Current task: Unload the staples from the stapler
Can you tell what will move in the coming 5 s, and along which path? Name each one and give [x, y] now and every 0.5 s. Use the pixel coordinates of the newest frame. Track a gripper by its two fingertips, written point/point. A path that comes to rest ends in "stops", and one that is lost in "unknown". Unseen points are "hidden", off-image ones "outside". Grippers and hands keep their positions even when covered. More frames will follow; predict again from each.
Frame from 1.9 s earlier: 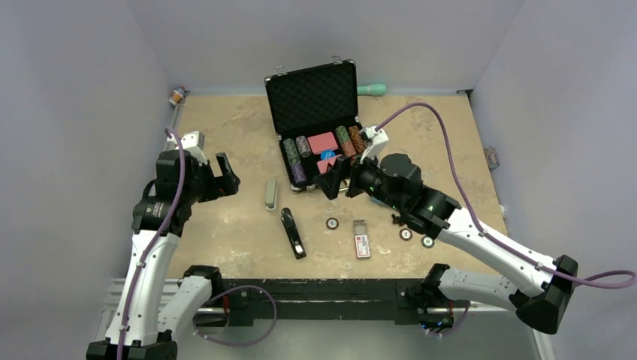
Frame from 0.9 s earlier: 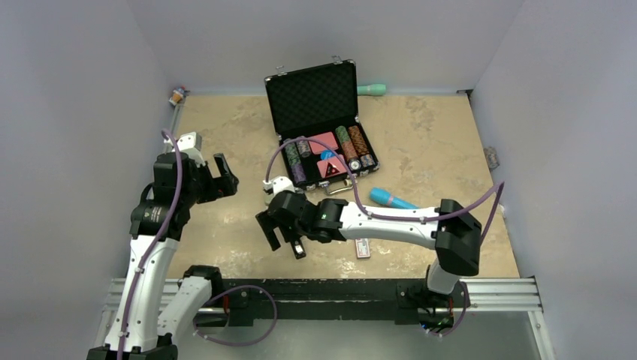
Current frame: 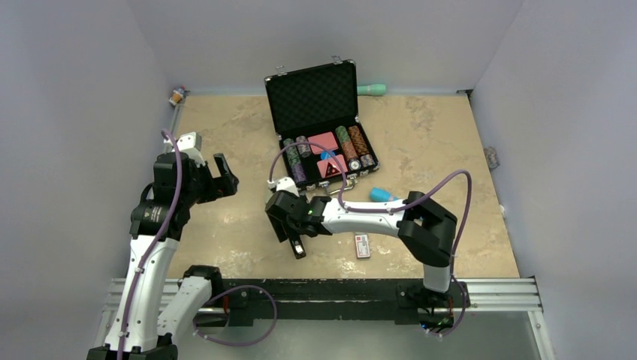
black stapler: [293, 233] [297, 232] [300, 228] [299, 197] [292, 178] [282, 178] [275, 182] [273, 183] [271, 185] [265, 187] [258, 199]
robot's left gripper: [207, 186]/[237, 179] [207, 186]/[237, 179] [209, 185]/[239, 179] [235, 178]/[259, 176] [258, 166]/[270, 178] [267, 156]/[266, 177] [264, 159]/[263, 185] [262, 161]/[265, 180] [262, 159]/[265, 176] [261, 166]/[263, 172] [250, 179]/[258, 181]
robot's right gripper: [282, 231]/[301, 221] [294, 234]/[299, 231] [297, 228]/[303, 225] [301, 192]/[307, 190] [294, 175]/[298, 173] [284, 177]/[285, 174] [271, 185]/[271, 182] [267, 187]/[267, 184] [263, 193]/[263, 189] [262, 197]/[264, 182] [282, 182]/[295, 168]

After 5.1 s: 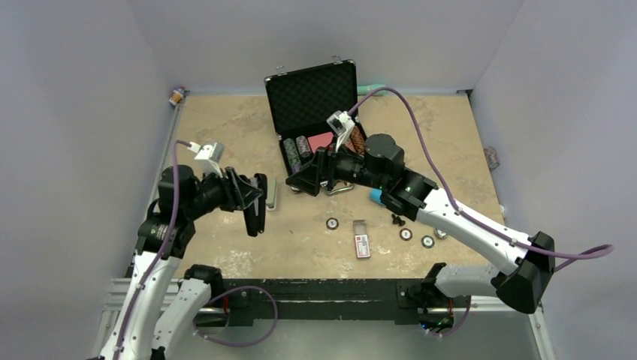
black stapler: [256, 204] [266, 216] [273, 222] [277, 224] [277, 226] [276, 227] [272, 228] [267, 228] [263, 215] [266, 187] [274, 184]
robot's left gripper: [252, 189]/[261, 190] [265, 206]/[275, 207] [275, 211]/[284, 211] [279, 212]/[288, 213] [276, 212]/[286, 213] [276, 212]/[286, 214] [270, 212]/[281, 213] [268, 210]/[279, 210] [264, 194]/[277, 194] [266, 158]/[278, 158] [260, 171]/[271, 172]
robot's right gripper: [287, 180]/[300, 169] [291, 181]/[295, 179] [288, 196]/[288, 196] [285, 203]/[285, 203] [288, 206]/[288, 206] [292, 210]/[292, 210] [283, 229]/[283, 229] [271, 243]/[271, 243] [261, 237]/[261, 237] [266, 282]/[266, 282] [274, 272]/[274, 272]

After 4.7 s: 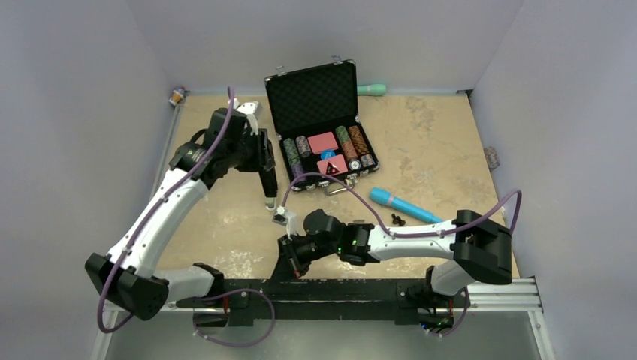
black stapler: [268, 174] [280, 193] [292, 206] [295, 210] [293, 210] [279, 212] [260, 217] [258, 232] [261, 250] stops
robot's left gripper: [262, 162]/[274, 162] [266, 185]/[276, 187] [293, 193]/[296, 200] [294, 197]/[297, 202] [292, 198]/[296, 203] [284, 201]/[290, 205] [260, 203]/[270, 206] [260, 163]/[260, 163] [248, 189]/[270, 192] [248, 205]/[270, 203] [257, 192]/[277, 191]
robot's right gripper: [271, 281]/[271, 281] [288, 231]/[292, 227] [298, 214]/[308, 204] [294, 185]/[305, 177] [290, 185]/[301, 180] [293, 188]/[295, 187] [271, 196]/[274, 195] [298, 254]/[298, 254] [289, 246]/[293, 245] [283, 227]/[296, 221] [299, 224]/[313, 219]

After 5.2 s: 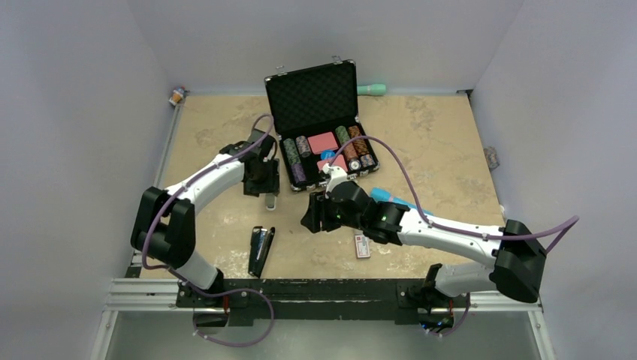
small pale green stapler: [271, 194] [271, 194] [273, 188] [275, 180] [280, 182] [296, 180] [302, 178] [303, 177] [304, 177] [303, 179] [302, 186]
robot's left gripper: [259, 195]/[276, 194] [266, 199]/[275, 199] [265, 194]/[274, 194] [267, 184]/[275, 185] [273, 192]/[280, 193] [290, 189]/[295, 190] [298, 187]/[300, 188] [298, 188]/[299, 189] [300, 188]/[300, 190] [299, 187]/[300, 190] [285, 195]/[297, 196]
robot's right gripper: [302, 221]/[315, 217] [303, 220]/[316, 216] [302, 222]/[315, 217] [293, 207]/[308, 196] [296, 207]/[311, 192] [316, 204]/[323, 190] [313, 209]/[314, 192] [308, 198]/[308, 181] [302, 196]/[301, 183] [300, 194]/[299, 189] [301, 193]/[304, 191]

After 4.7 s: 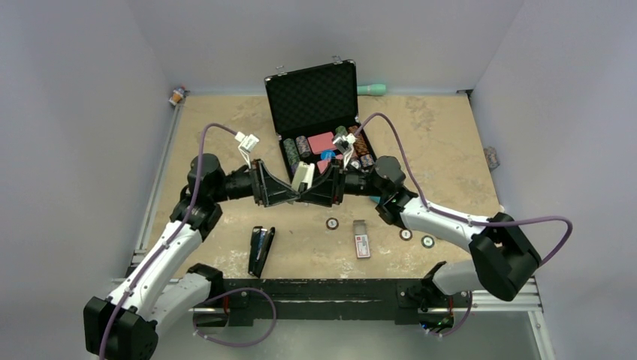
small pale green stapler: [302, 182] [302, 190] [304, 201] [305, 206] [305, 206] [303, 204] [302, 202] [302, 202] [304, 205] [308, 211] [307, 216]
robot's left gripper: [295, 190]/[300, 194] [281, 204]/[286, 204] [282, 222]/[282, 222] [294, 223]/[294, 223] [298, 223]/[298, 223] [299, 224]/[299, 224] [300, 225]/[300, 225] [302, 221]/[302, 221] [301, 223]/[301, 223] [302, 224]/[302, 224] [292, 222]/[292, 222]
robot's right gripper: [299, 196]/[299, 192] [301, 196]/[306, 195] [303, 217]/[310, 217] [301, 217]/[308, 217] [301, 217]/[308, 217] [299, 214]/[306, 214] [297, 213]/[304, 213] [296, 214]/[303, 214] [299, 217]/[305, 217] [304, 223]/[311, 222] [306, 229]/[313, 228]

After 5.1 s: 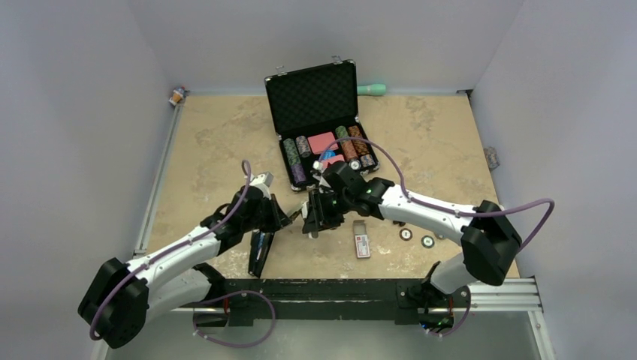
small pale green stapler: [307, 218] [311, 250] [314, 253] [313, 243] [305, 231] [303, 224] [306, 229] [302, 230] [301, 230] stops
robot's left gripper: [291, 220]/[291, 220] [285, 200]/[285, 200] [271, 200]/[286, 200] [261, 203]/[284, 203] [278, 209]/[295, 214] [293, 203]/[300, 216] [299, 210]/[295, 229] [302, 216]/[297, 230] stops
robot's right gripper: [304, 233]/[311, 232] [308, 275]/[314, 272] [310, 270]/[316, 267] [308, 255]/[314, 252] [302, 245]/[308, 241] [300, 242]/[302, 237] [304, 250]/[303, 243] [300, 251]/[299, 244] [298, 250]/[297, 243] [296, 247]/[295, 241] [295, 246]/[295, 239]

